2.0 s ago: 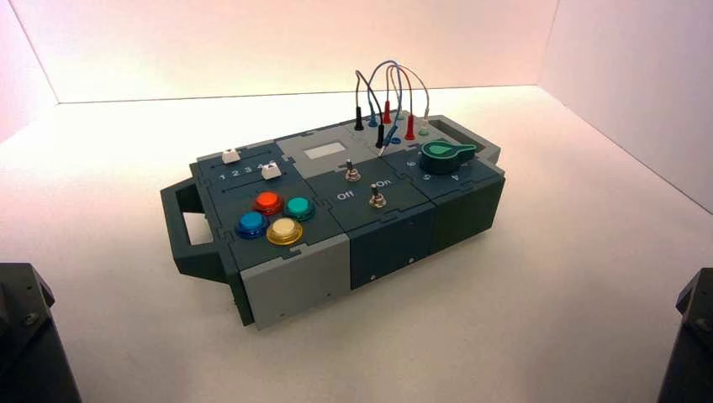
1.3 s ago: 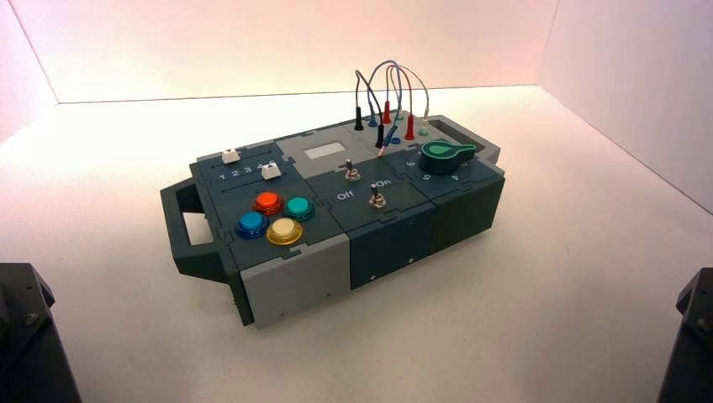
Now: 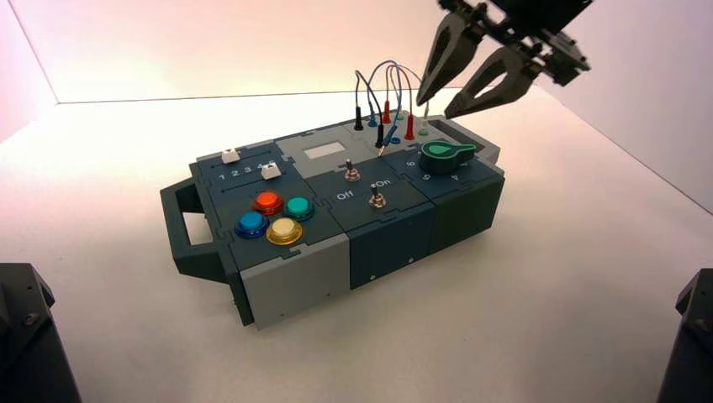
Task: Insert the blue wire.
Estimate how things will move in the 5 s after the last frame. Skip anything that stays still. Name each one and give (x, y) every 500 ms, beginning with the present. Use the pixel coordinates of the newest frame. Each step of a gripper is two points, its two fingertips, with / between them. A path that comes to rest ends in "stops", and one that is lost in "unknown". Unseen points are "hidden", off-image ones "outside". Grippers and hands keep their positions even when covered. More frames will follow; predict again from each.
blue wire plug: (389, 137) (389, 137) (389, 137) (390, 138) (391, 141) (392, 141) (391, 134) (391, 128) (390, 122) stops
robot's right gripper: (399, 81)/(470, 118) (376, 109)/(443, 136) (360, 116)/(425, 141) (357, 123)/(418, 145) (364, 129)/(408, 145) (383, 139)/(391, 142) (390, 117)/(399, 119) (377, 114)/(386, 115) stops

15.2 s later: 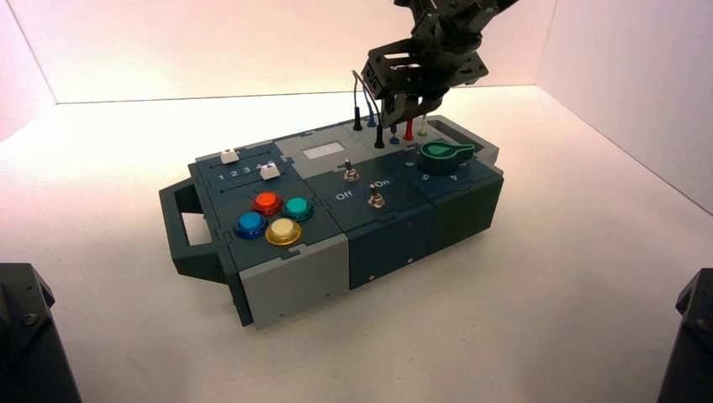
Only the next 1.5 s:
robot's right gripper: (382, 124)/(390, 122) (384, 124)/(391, 122) (387, 130)/(395, 128) (385, 141)/(392, 139)

